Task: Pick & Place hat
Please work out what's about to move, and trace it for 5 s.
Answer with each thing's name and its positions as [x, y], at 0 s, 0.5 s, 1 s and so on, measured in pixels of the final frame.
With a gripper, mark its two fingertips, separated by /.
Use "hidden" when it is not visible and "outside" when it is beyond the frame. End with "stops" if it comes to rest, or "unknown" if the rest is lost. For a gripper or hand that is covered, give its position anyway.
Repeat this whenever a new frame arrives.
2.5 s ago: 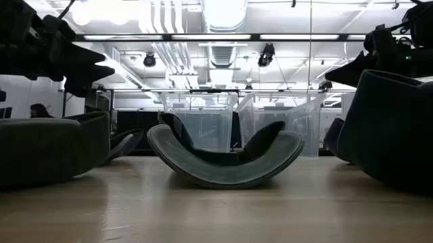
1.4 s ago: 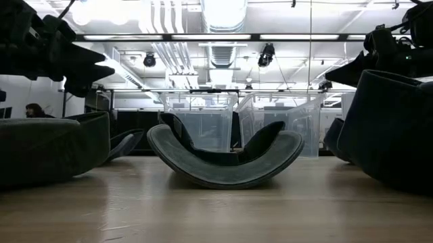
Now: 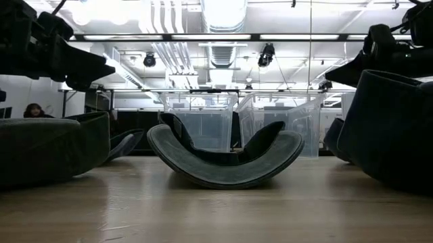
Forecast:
robot's left gripper: [111, 75]/[103, 68] [111, 73]/[103, 66] [112, 66]/[104, 59] [112, 67]/[104, 59] [112, 66]/[104, 59] [112, 67]/[104, 59] [112, 68]/[104, 61] [113, 70]/[106, 63] [114, 72]/[107, 66] stops
robot's right gripper: [325, 76]/[325, 76] [339, 24]/[339, 25] [390, 33]/[390, 33] [423, 50]/[423, 50] [423, 36]/[423, 36] [424, 19]/[424, 19] outside outside outside outside outside

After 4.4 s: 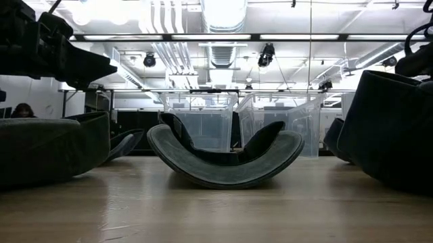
navy blue baseball cap: [363, 142] [363, 142] [372, 136] hidden [373, 140] [362, 140] [352, 141] [363, 137] [308, 41] hidden hidden
robot's left gripper: [114, 73]/[107, 67] [114, 73]/[107, 67] [114, 71]/[107, 65] [114, 66]/[108, 60] [115, 64]/[108, 58] stops
robot's right gripper: outside outside outside outside outside outside [431, 154]/outside outside outside outside outside

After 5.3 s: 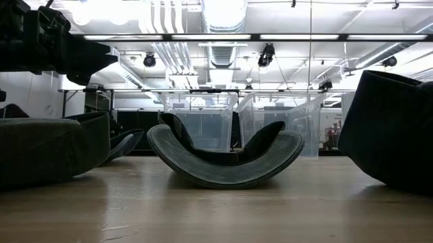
navy blue baseball cap: hidden hidden [286, 46] [267, 63] [269, 86] [277, 105] [284, 123] [283, 132] stops
robot's right gripper: outside outside [321, 28]/[321, 28] [293, 54]/[293, 54] [298, 78]/[298, 79] [301, 83]/[301, 83] [300, 83]/[305, 86] [300, 64]/[305, 70] outside/[344, 1] outside outside

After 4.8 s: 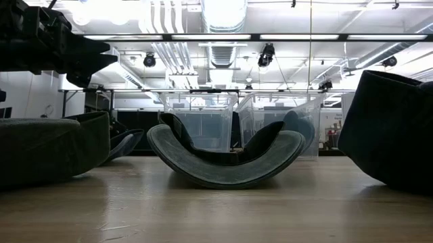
dark teal baseball cap: [395, 132] [395, 132] [395, 132] [395, 131] [389, 134] [383, 136] [348, 3] [365, 0] hidden hidden [315, 0]

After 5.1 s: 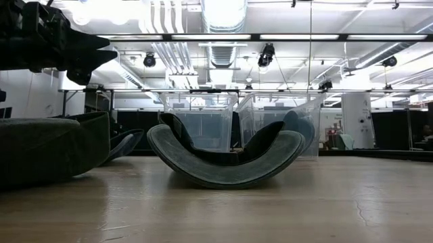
dark teal baseball cap: [315, 0] [328, 0] [304, 24] [281, 47] [275, 73] [278, 96] [280, 100] [281, 109] [283, 117] [283, 119] [283, 122]
robot's right gripper: outside outside [327, 11]/[328, 11] [294, 31]/[294, 31] [288, 62]/[288, 62] [284, 80]/[284, 80] [285, 78]/[286, 79] [281, 84]/[286, 88] [287, 82]/[293, 87] [288, 74]/[292, 77] [293, 97]/[294, 98]

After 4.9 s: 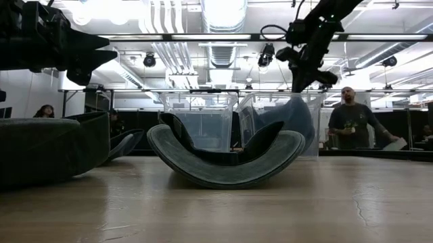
robot's left gripper: [115, 58]/[108, 49] [115, 59]/[108, 48] [115, 60]/[109, 47] [116, 39]/[110, 23] [120, 44]/[122, 32] [101, 68]/[113, 60] [95, 86]/[109, 82] [79, 90]/[96, 87] [42, 101]/[64, 103] [37, 133]/[59, 133] [49, 139]/[69, 139]
robot's right gripper: [293, 93]/[294, 94] [288, 103]/[290, 104] [298, 39]/[299, 40] outside [330, 0]/[330, 3] [327, 15]/[327, 17] stops

